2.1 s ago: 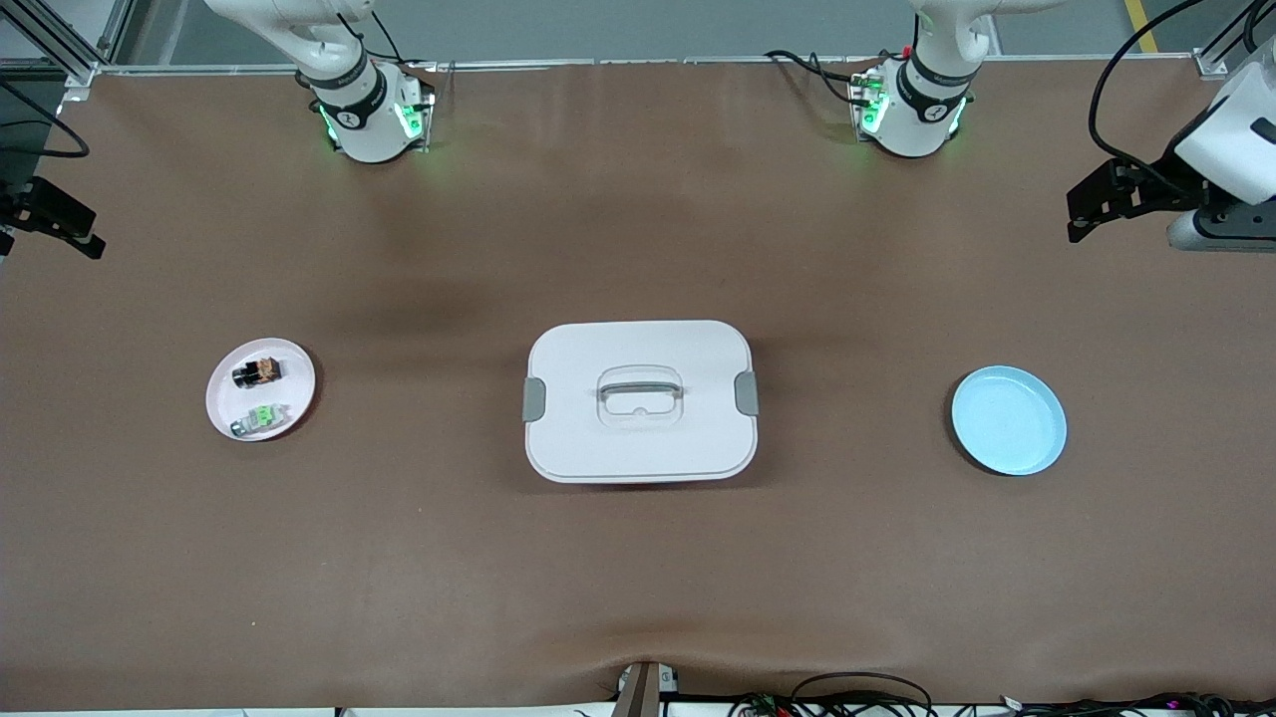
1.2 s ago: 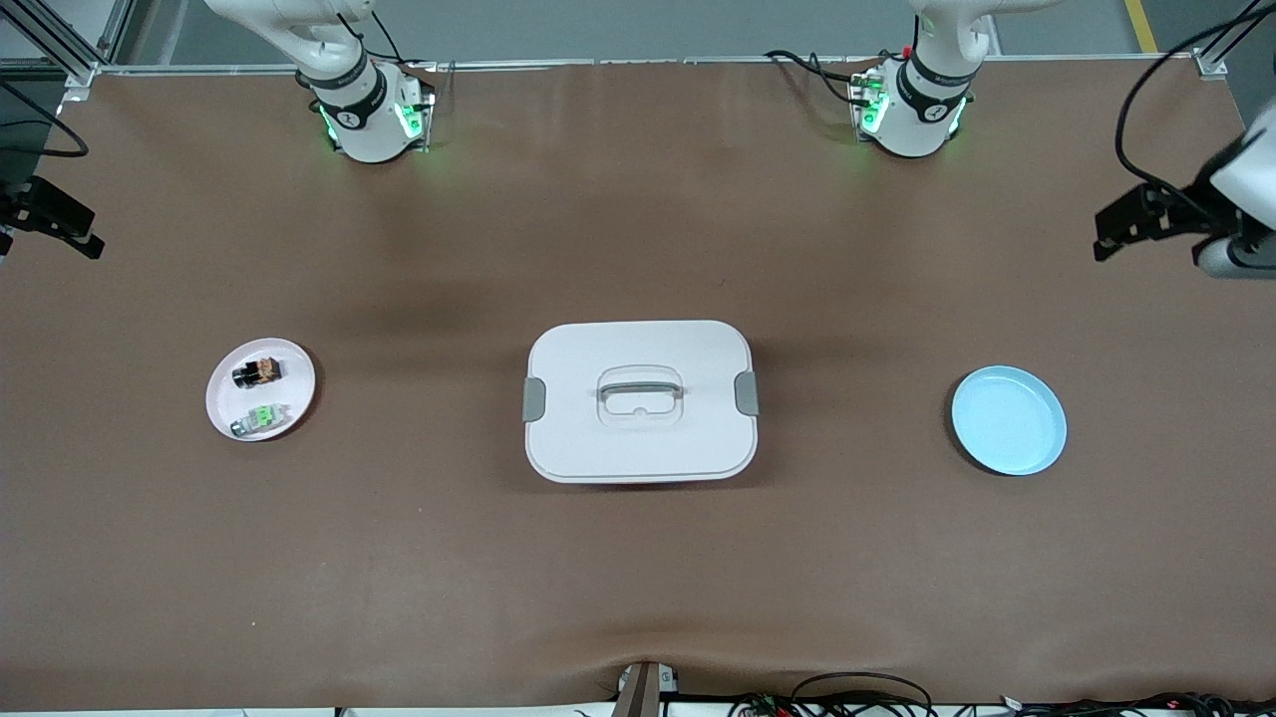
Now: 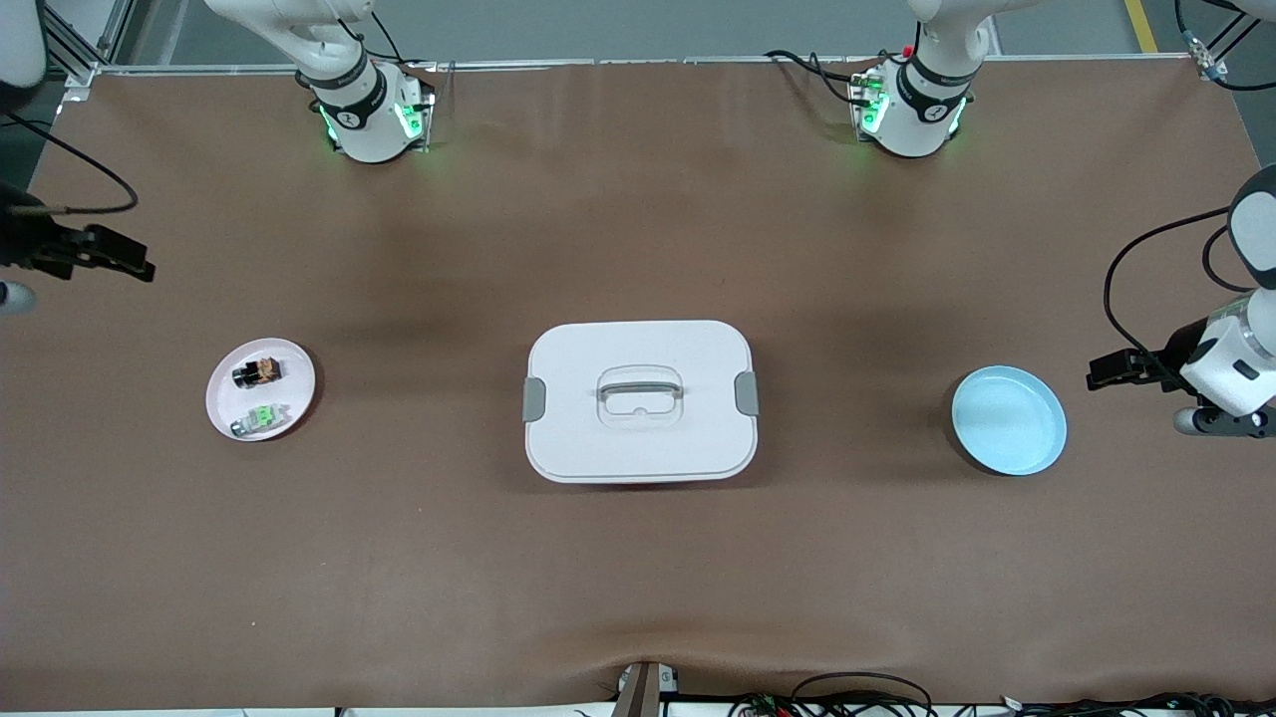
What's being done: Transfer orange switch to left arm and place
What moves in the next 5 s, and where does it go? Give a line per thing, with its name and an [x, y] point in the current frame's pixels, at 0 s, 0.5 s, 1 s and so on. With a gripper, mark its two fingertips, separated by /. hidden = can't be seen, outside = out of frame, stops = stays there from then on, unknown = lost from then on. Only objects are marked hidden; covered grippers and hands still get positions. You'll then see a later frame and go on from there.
orange and black switch: [255, 372] [255, 372] [255, 372] [255, 372] [255, 372] [256, 372] [258, 370] [260, 368] [261, 365] [263, 354] [268, 327]
robot's left gripper: [1092, 386]/[1159, 387] [1071, 413]/[1132, 413] [1061, 420]/[1115, 417] [1048, 418]/[1098, 414] [1043, 414]/[1088, 409] [1042, 418]/[1089, 413] [1032, 419]/[1084, 419] [1018, 409]/[1076, 413] [1009, 385]/[1069, 391] [984, 354]/[1044, 360] [932, 328]/[991, 331]
robot's right gripper: [77, 274]/[152, 277] [141, 322]/[204, 320] [170, 351]/[227, 349] [205, 366]/[258, 358] [216, 369]/[267, 354] [223, 379]/[273, 363] [229, 383]/[278, 367] [230, 383]/[278, 367] [238, 381]/[275, 369] [236, 372]/[272, 360] [198, 344]/[237, 330]

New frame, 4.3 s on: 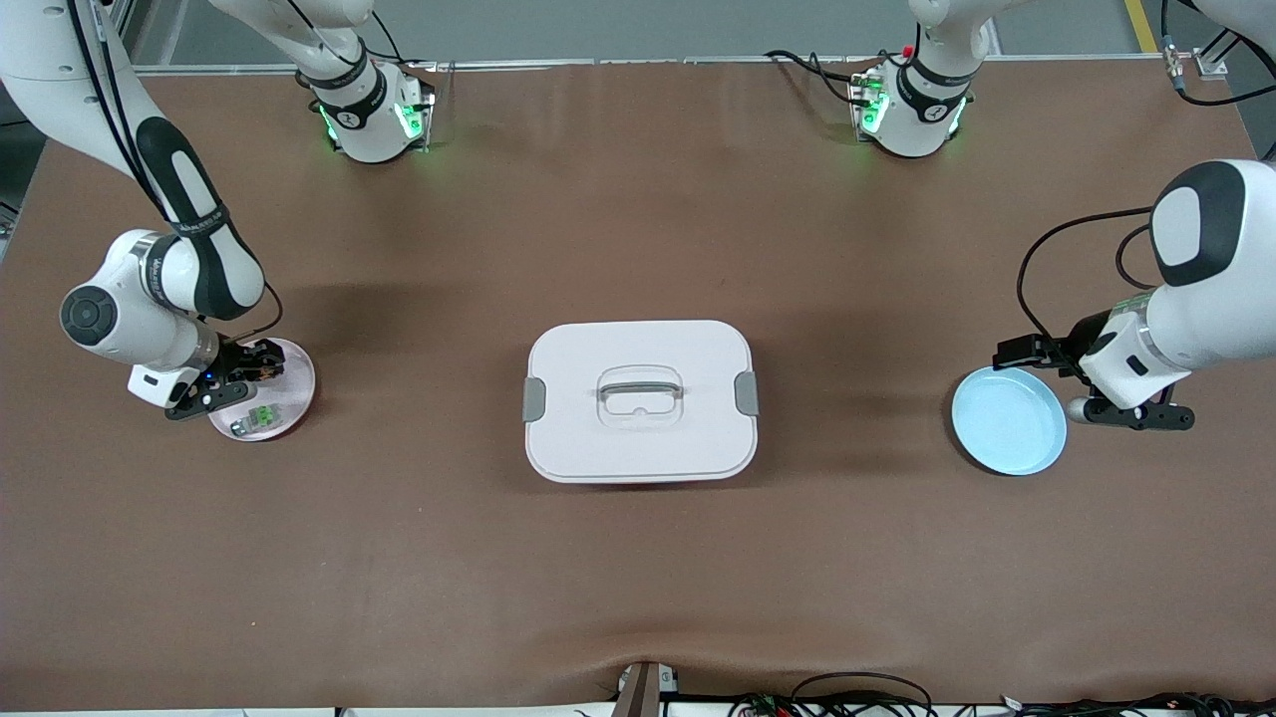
orange and black switch: [261, 363] [266, 336] [271, 310] [298, 285] [386, 261] [482, 249] [579, 242] [632, 235] stops
robot's left gripper: [996, 364]/[1056, 370] [953, 336]/[1011, 340] [877, 308]/[936, 309] [787, 259]/[848, 258] [730, 217]/[794, 218] [690, 205]/[754, 200] [649, 200]/[712, 193] [616, 226]/[673, 225] [622, 233]/[674, 231] [625, 245]/[671, 244] [623, 246]/[657, 246]
robot's right gripper: [239, 378]/[275, 366] [211, 356]/[248, 342] [205, 321]/[245, 310] [273, 289]/[316, 284] [359, 261]/[398, 269] [446, 242]/[478, 267] [566, 226]/[593, 262] [617, 217]/[640, 256] stops

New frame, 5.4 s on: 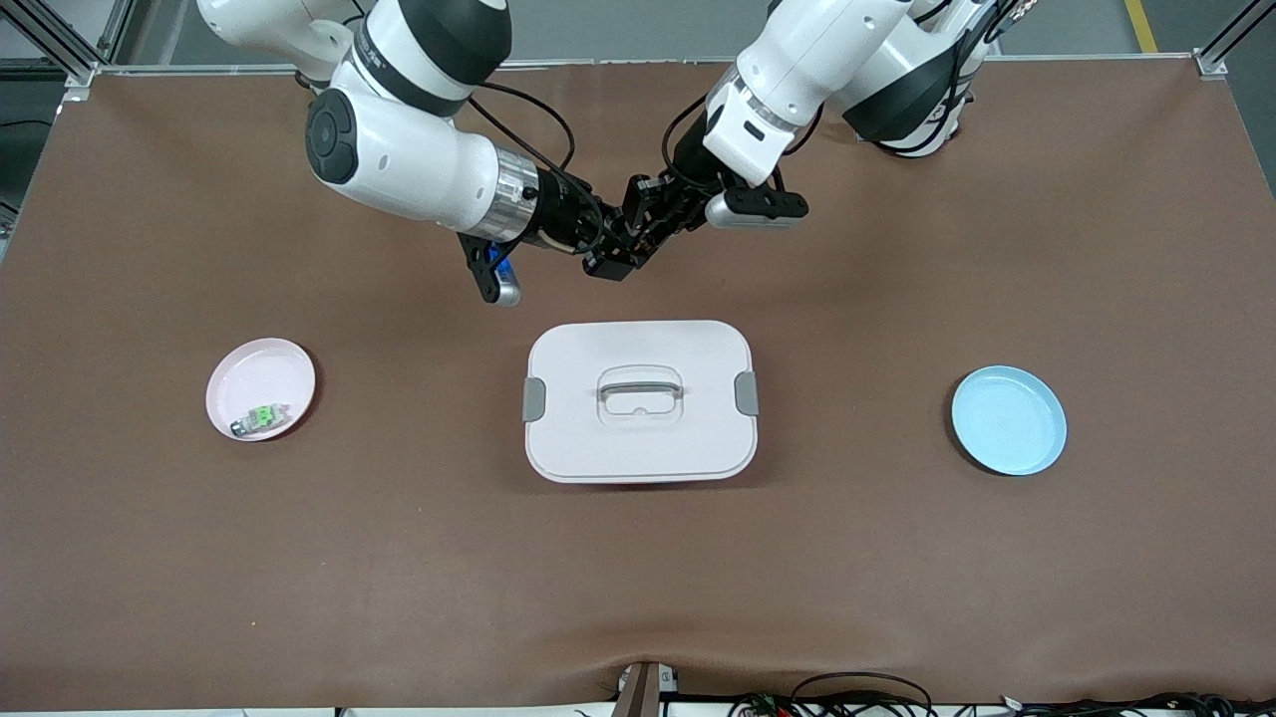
orange and black switch: [636, 239] [636, 239] [644, 242] [680, 258] [794, 307] [902, 347] [967, 376] [996, 396] [1015, 413] stops
robot's left gripper: [624, 245]/[646, 245] [624, 245]/[645, 245] [627, 247]/[647, 247] [676, 265]/[696, 264] [794, 312]/[815, 312] [901, 354]/[924, 356] [959, 377]/[981, 385] [989, 387]/[1008, 400] [1014, 404]/[1027, 421] [1017, 410]/[1024, 429] [1011, 417]/[1016, 436]
robot's right gripper: [621, 220]/[644, 260] [621, 220]/[644, 260] [616, 214]/[645, 264] [613, 210]/[644, 263] [517, 181]/[562, 225] [364, 182]/[421, 200] [240, 219]/[305, 223] [142, 249]/[212, 249] [86, 265]/[164, 264] [62, 266]/[144, 267] [59, 281]/[142, 282]

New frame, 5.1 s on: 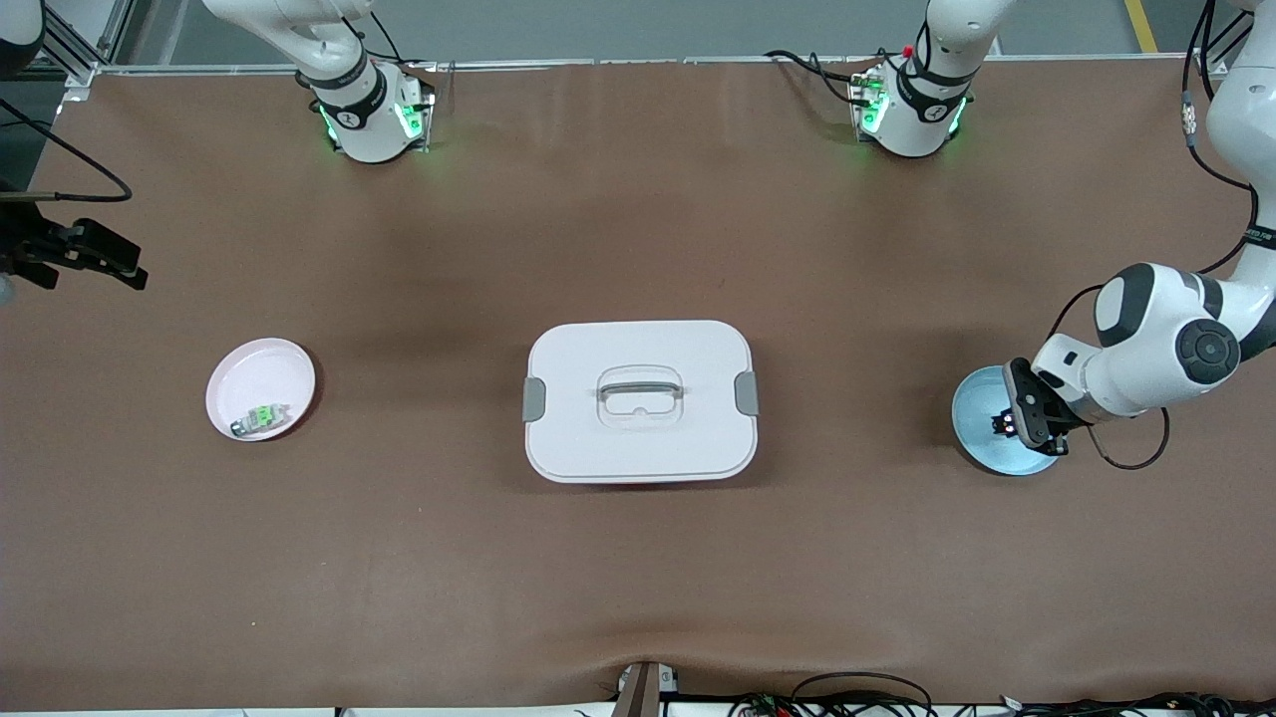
robot's left gripper: [1007, 416]/[1013, 435] [1000, 407]/[1007, 437] [994, 405]/[1015, 457] [985, 402]/[1028, 450] [964, 412]/[1024, 442] [920, 419]/[984, 442] [901, 406]/[973, 423] [994, 354]/[1077, 360] [1039, 274]/[1122, 276] [1048, 218]/[1132, 220] [1056, 205]/[1141, 207]
robot's right gripper: [58, 281]/[140, 282] [46, 280]/[129, 282] [50, 281]/[133, 282] [42, 283]/[127, 284] [33, 268]/[117, 271] [30, 265]/[114, 268] [24, 264]/[108, 267] [21, 264]/[102, 268] [23, 258]/[106, 261] stops

